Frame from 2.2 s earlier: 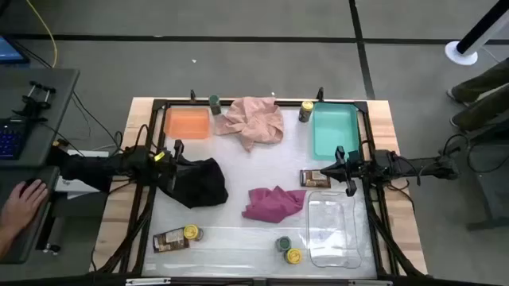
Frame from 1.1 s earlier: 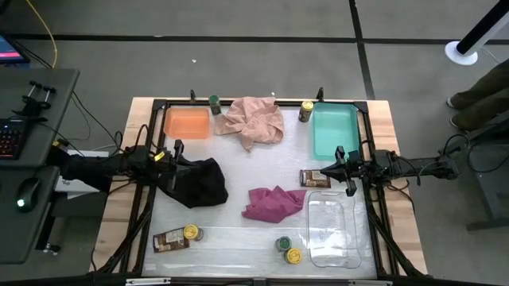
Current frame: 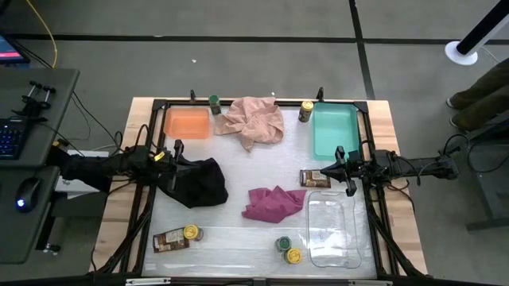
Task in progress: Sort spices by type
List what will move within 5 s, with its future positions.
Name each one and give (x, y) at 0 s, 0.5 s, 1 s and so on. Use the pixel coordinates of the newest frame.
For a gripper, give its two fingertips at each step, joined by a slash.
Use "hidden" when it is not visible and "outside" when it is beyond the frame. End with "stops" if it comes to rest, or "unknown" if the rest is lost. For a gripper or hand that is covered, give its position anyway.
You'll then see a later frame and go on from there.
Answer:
robot's right gripper: (320, 172)/(320, 171) (320, 172)/(320, 171) (320, 166)/(320, 166) (329, 114)/(329, 114) (302, 99)/(304, 98) (302, 99)/(312, 95) (301, 107)/(310, 101) (303, 107)/(312, 101) (301, 110)/(309, 103) (301, 104)/(309, 97) (302, 111)/(310, 104)

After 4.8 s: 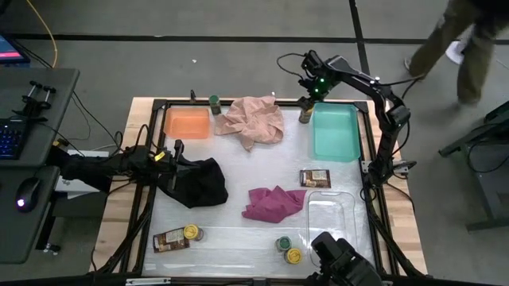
spice jar with yellow lid: (306, 112) (306, 112) (306, 112) (313, 112) (320, 111) (324, 113) stops
robot's right gripper: (304, 110)/(312, 103) (303, 111)/(311, 104) (302, 115)/(310, 108) (304, 105)/(310, 99) (326, 116)/(334, 111) (321, 117)/(329, 114) (319, 119)/(333, 114) (332, 122)/(345, 114) (314, 151)/(314, 144) (302, 222)/(306, 208) (296, 267)/(299, 248)

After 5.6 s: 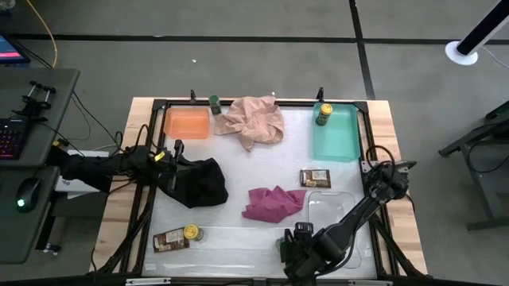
robot's left gripper: (200, 167)/(200, 167) (200, 167)/(200, 167) (200, 167)/(200, 167) (200, 167)/(200, 167) (200, 167)/(200, 167) (200, 167)/(200, 167) (200, 167)/(200, 167) (200, 167)/(200, 167) (200, 167)/(200, 167) (200, 166)/(200, 166) (190, 147)/(190, 147)
robot's right gripper: (296, 268)/(295, 244) (292, 268)/(293, 245) (294, 267)/(295, 254) (277, 206)/(283, 194) (317, 121)/(326, 115) (339, 115)/(348, 112) (327, 115)/(336, 113) (326, 116)/(340, 113) (315, 94)/(329, 92) (287, 125)/(297, 119) (284, 143)/(292, 134)

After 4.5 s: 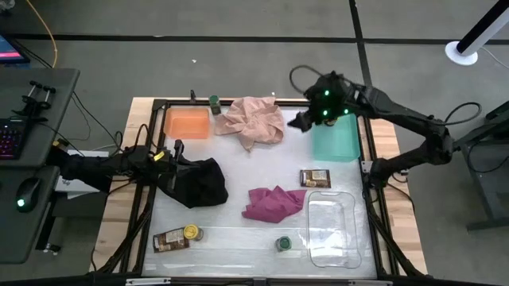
spice jar with yellow lid: (193, 233) (193, 233) (193, 233) (193, 233) (193, 233) (193, 233) (193, 232) (193, 231) (198, 223) (228, 192) (256, 133)
robot's left gripper: (200, 166)/(200, 166) (190, 147)/(190, 147) (196, 211)/(190, 223) (198, 229)/(197, 245) (199, 224)/(197, 241) (194, 215)/(192, 232) (194, 217)/(192, 234) (193, 218)/(191, 234) (195, 219)/(195, 231) (226, 180)/(228, 191) (253, 126)/(255, 136)
robot's right gripper: (287, 125)/(297, 119) (284, 143)/(292, 134) (292, 149)/(299, 137) (295, 151)/(301, 137) (295, 148)/(301, 134) (295, 148)/(301, 134) (294, 148)/(301, 134) (294, 147)/(301, 134) (295, 149)/(301, 135) (299, 165)/(302, 149) (272, 151)/(277, 135)

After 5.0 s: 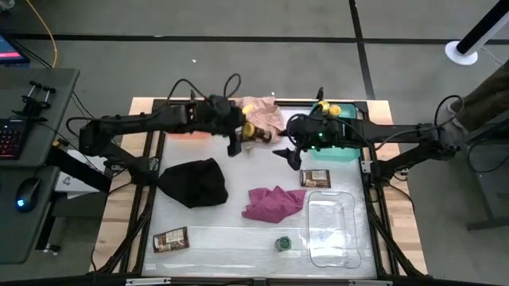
spice jar with yellow lid: (256, 133) (268, 131) (272, 127) (292, 122) (329, 121) (330, 124) (323, 127) (321, 129) (321, 131) (321, 134) (321, 136)
robot's left gripper: (253, 126)/(255, 136) (265, 126)/(266, 135) (267, 122)/(269, 131) (251, 113)/(255, 128) (245, 111)/(251, 123) (247, 115)/(252, 128) (248, 118)/(252, 130) stops
robot's right gripper: (272, 151)/(277, 135) (268, 141)/(274, 124) (272, 133)/(275, 123) (295, 130)/(300, 121) (322, 128)/(331, 126) (320, 129)/(329, 129) (317, 131)/(330, 131) (314, 133)/(327, 134) (317, 124)/(329, 126) stops

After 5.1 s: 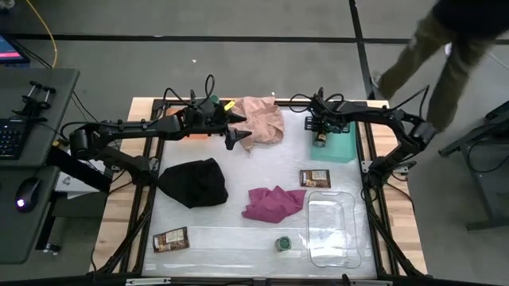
spice jar with yellow lid: (321, 137) (325, 138) hidden hidden (326, 126) (321, 130) (319, 133) (318, 136) (317, 137) (320, 137) (330, 134)
robot's right gripper: (316, 129)/(328, 130) (321, 134)/(330, 135) (331, 120)/(340, 120) (328, 117)/(338, 117) (323, 119)/(332, 119) (316, 122)/(330, 122) (309, 121)/(322, 121) (321, 119)/(334, 125) (316, 127)/(328, 134) (316, 131)/(327, 137) (333, 115)/(343, 116)

